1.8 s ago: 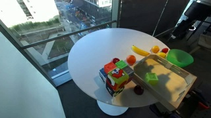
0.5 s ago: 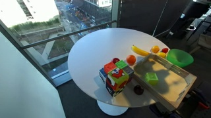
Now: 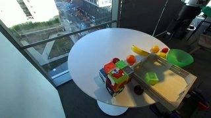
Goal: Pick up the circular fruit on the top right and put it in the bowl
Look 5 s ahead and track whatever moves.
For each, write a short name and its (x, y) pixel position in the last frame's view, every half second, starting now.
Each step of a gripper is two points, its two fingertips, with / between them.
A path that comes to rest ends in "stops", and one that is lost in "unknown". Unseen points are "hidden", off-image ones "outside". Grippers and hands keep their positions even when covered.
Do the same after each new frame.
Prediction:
gripper: (176, 37)/(167, 39) (176, 38)/(166, 40) (175, 37)/(165, 39) (174, 37)/(164, 39) (175, 38)/(164, 40) (172, 41)/(162, 43) (168, 43)/(158, 45) (165, 43)/(156, 46) (164, 45)/(155, 47) (163, 46)/(154, 49) (161, 47)/(154, 50)

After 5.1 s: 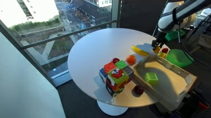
round yellow-orange fruit: (156, 49) (159, 47) (161, 45) (165, 44) (169, 48) (174, 51) (176, 55) (175, 57) stops
gripper: (160, 48)/(154, 50) (160, 47)/(154, 49) (163, 44)/(157, 46) (169, 42)/(163, 44) (176, 44)/(170, 46) (181, 49)/(175, 51) (181, 54)/(175, 57) (177, 57)/(171, 60) (179, 55)/(171, 60) (181, 52)/(173, 56) (188, 49)/(179, 53)

